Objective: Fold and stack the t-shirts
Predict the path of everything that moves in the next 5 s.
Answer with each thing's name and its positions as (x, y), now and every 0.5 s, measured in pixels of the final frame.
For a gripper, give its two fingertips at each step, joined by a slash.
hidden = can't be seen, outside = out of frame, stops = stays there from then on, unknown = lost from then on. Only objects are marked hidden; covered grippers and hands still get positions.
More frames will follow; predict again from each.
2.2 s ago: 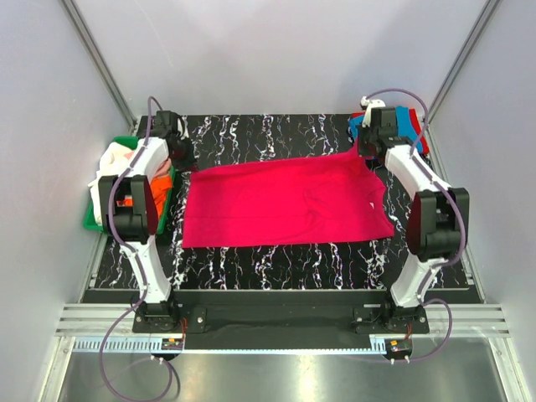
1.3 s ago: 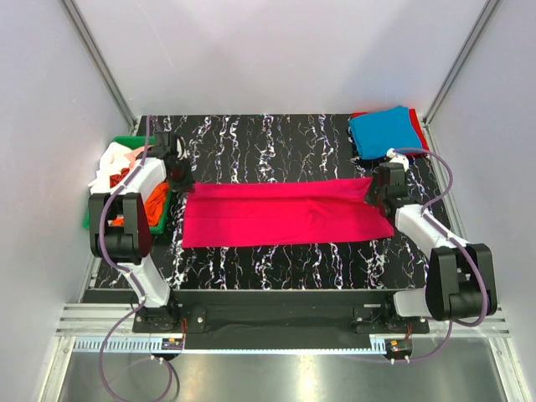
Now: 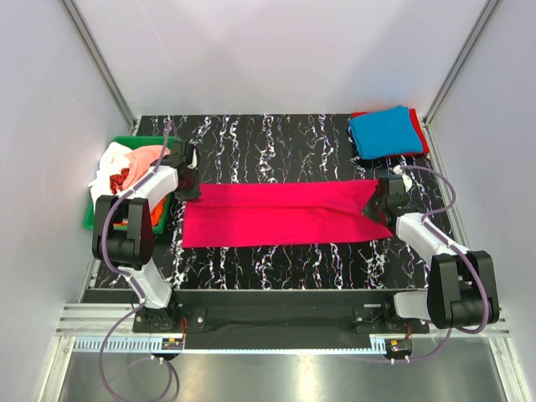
robot's left gripper: (192, 200)/(194, 200) (204, 194)/(209, 194) (194, 197)/(200, 196) (201, 194)/(208, 194) (290, 171)/(296, 172) (328, 199)/(334, 200) (331, 194)/(337, 195) (337, 197)/(337, 197) (327, 195)/(327, 195) stops
robot's right gripper: (365, 211)/(365, 211) (361, 202)/(363, 203) (344, 203)/(345, 203) (346, 212)/(348, 213) (357, 197)/(362, 199) (353, 198)/(360, 201) (354, 197)/(360, 200) (354, 196)/(361, 199) (363, 199)/(370, 202) (378, 208)/(382, 211) (377, 202)/(380, 205)

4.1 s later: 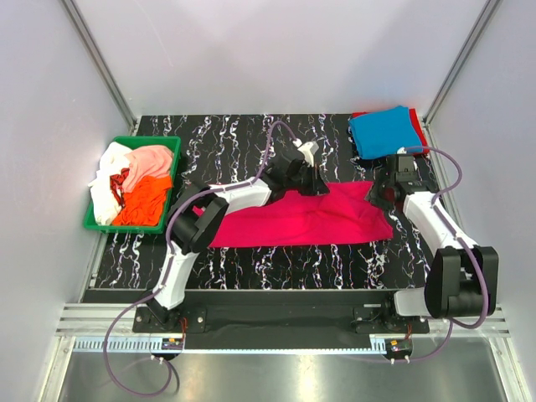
robot's left gripper: (329, 191)/(329, 191) (327, 190)/(327, 190) (327, 192)/(327, 192) (327, 193)/(327, 193) (321, 195)/(321, 195) (320, 194)/(320, 194) (319, 198)/(324, 198) (319, 197)/(325, 198) (323, 205)/(329, 206) (323, 204)/(329, 204) (310, 188)/(319, 188)
robot's right gripper: (366, 199)/(372, 203) (378, 207)/(382, 209) (376, 202)/(380, 205) (375, 203)/(377, 205) (379, 205)/(379, 205) (378, 203)/(381, 205) (374, 215)/(379, 220) (372, 218)/(377, 223) (374, 221)/(374, 221) (385, 229)/(385, 229) (382, 213)/(383, 214)

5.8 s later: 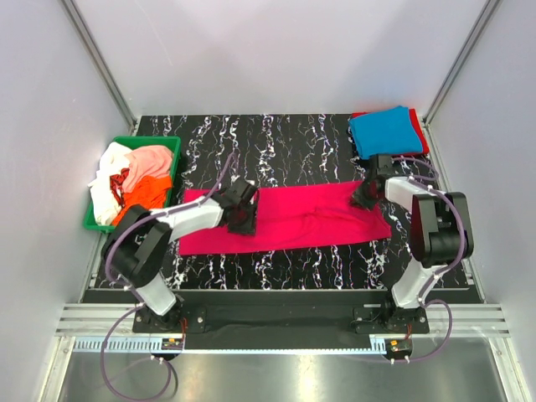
crimson t-shirt: (282, 218) (274, 213) (258, 197) (257, 190) (267, 196) (279, 205) (283, 209) (285, 204) (285, 204) (292, 203) (296, 205)
robot's left gripper: (243, 233)/(253, 233) (232, 225)/(244, 224) (230, 235)/(240, 236) (231, 244)/(241, 245) (257, 247)/(267, 249) (296, 264)/(306, 267) (298, 235)/(310, 239) (235, 237)/(248, 237) (237, 253)/(247, 254) (261, 267)/(268, 267) (252, 267)/(265, 269)
robot's right gripper: (352, 203)/(353, 204) (336, 184)/(337, 184) (306, 151)/(307, 152) (296, 138)/(297, 139) (297, 133)/(303, 136) (329, 114)/(333, 116) (322, 153)/(324, 154) (322, 142)/(323, 143) (330, 139)/(334, 141) (339, 170)/(342, 172) (311, 225)/(314, 226)

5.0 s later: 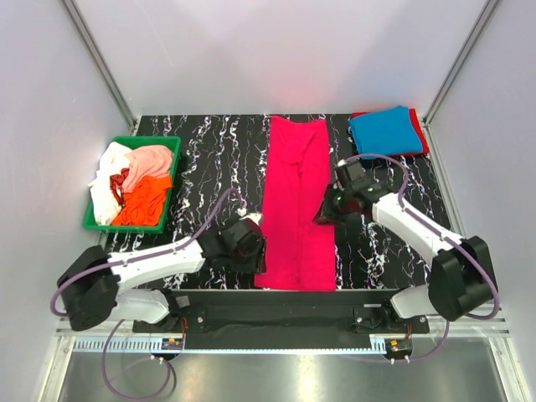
crimson t-shirt: (296, 205) (296, 205) (296, 205) (296, 205) (296, 205) (296, 205) (297, 205) (298, 206) (300, 208) (299, 196) (298, 180)
robot's left gripper: (253, 268)/(265, 270) (245, 273)/(258, 275) (250, 275)/(261, 276) (252, 278)/(261, 278) (257, 282)/(258, 282) (258, 282)/(258, 282) (259, 281)/(259, 281) (263, 279)/(263, 279) (269, 283)/(269, 283) (274, 245)/(274, 245) (277, 189)/(277, 189)
robot's right gripper: (314, 222)/(317, 223) (316, 257)/(322, 259) (330, 279)/(338, 282) (332, 280)/(338, 283) (332, 281)/(338, 283) (333, 283)/(338, 284) (332, 282)/(336, 284) (332, 282)/(332, 282) (334, 277)/(334, 277) (322, 243)/(322, 243) (322, 189)/(322, 189)

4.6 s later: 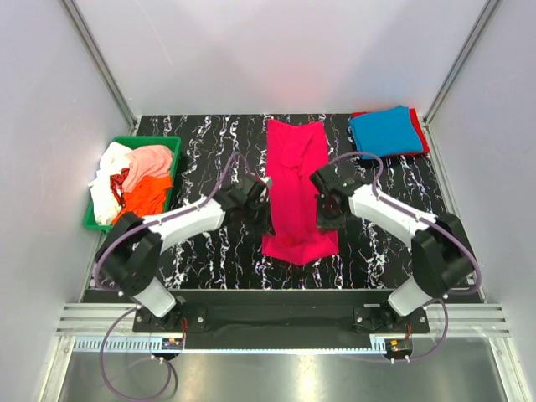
crimson t-shirt: (299, 193) (298, 177) (298, 173) (299, 169) (299, 168) (299, 168) (298, 165) (300, 165) (301, 167) (300, 173) (300, 192)
robot's left gripper: (274, 234)/(274, 234) (275, 183)/(275, 183) (269, 167)/(269, 167) (267, 165)/(267, 165) (254, 160)/(259, 158) (275, 169)/(279, 168) (268, 159)/(273, 158) (256, 160)/(264, 158) (259, 203)/(268, 202) (264, 212)/(264, 212) (252, 252)/(257, 252)
robot's right gripper: (322, 232)/(322, 232) (321, 182)/(321, 182) (324, 165)/(324, 165) (330, 166)/(330, 166) (329, 160)/(334, 162) (326, 168)/(329, 169) (329, 168)/(331, 169) (333, 167)/(339, 170) (333, 195)/(340, 198) (336, 215)/(336, 215) (338, 245)/(341, 247)

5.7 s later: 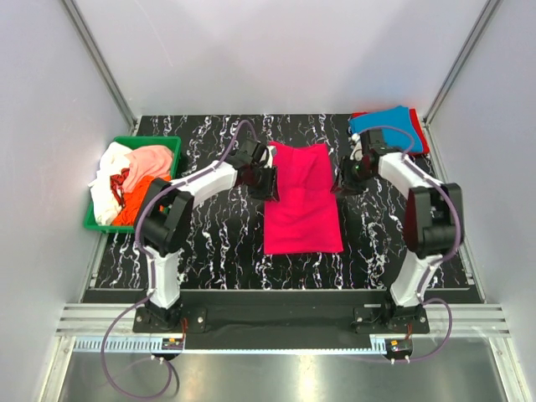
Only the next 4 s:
robot's left gripper: (271, 200)/(278, 200) (268, 198)/(275, 198) (267, 196)/(273, 196) (265, 192)/(274, 191) (246, 219)/(257, 218) (253, 252)/(265, 251) (252, 252)/(265, 251) (254, 250)/(266, 248) (260, 247)/(270, 245)
robot's right gripper: (332, 192)/(340, 195) (330, 188)/(337, 189) (335, 192)/(335, 192) (331, 184)/(338, 187) (341, 215)/(351, 224) (338, 240)/(348, 254) (335, 248)/(345, 262) (328, 248)/(338, 261) (333, 246)/(341, 256)

